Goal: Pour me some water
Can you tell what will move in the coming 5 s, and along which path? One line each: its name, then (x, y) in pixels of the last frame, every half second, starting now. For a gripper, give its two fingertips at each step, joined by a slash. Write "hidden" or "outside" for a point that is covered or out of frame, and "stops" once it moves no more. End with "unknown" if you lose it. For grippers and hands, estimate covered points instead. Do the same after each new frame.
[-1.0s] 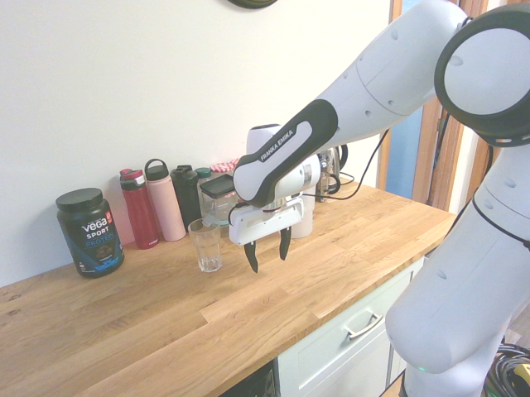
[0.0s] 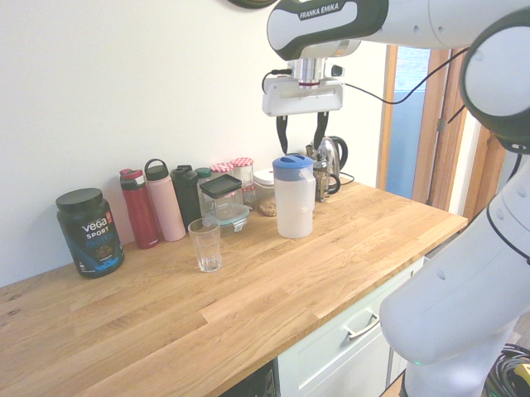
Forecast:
translucent pitcher with blue lid: (294, 197) (294, 197) (294, 197) (294, 197) (293, 197) (292, 196) (289, 179) (267, 180) (261, 190) (255, 199) (252, 206)
robot gripper: (285, 154)/(316, 150) (299, 176)/(327, 171) (298, 193)/(321, 188) (298, 194)/(316, 189) (300, 194)/(311, 191) (301, 193)/(307, 190) (301, 173)/(306, 171) (284, 170)/(289, 167) (277, 176)/(280, 173) (269, 182)/(271, 178) (264, 187)/(265, 182)

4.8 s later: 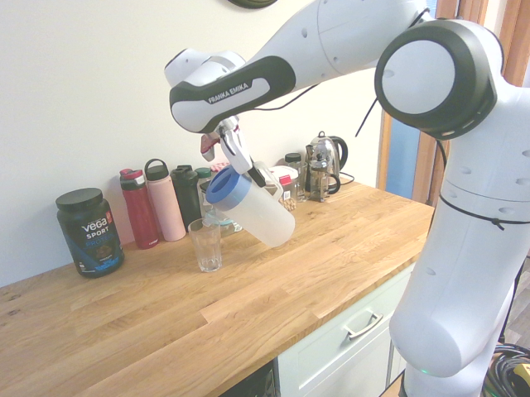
translucent pitcher with blue lid: (251, 205) (253, 207) (253, 209) (255, 197) (263, 186) (280, 186) (297, 187) (311, 190) (311, 196) stops
robot gripper: (264, 186)/(265, 181) (264, 188)/(265, 183) (263, 191)/(263, 186) (268, 179)/(269, 174) (276, 170)/(279, 165) (291, 175)/(295, 172) (306, 180)/(311, 178) (318, 187)/(324, 186) (319, 194)/(325, 193) (322, 197)/(332, 193) (324, 197)/(338, 192)

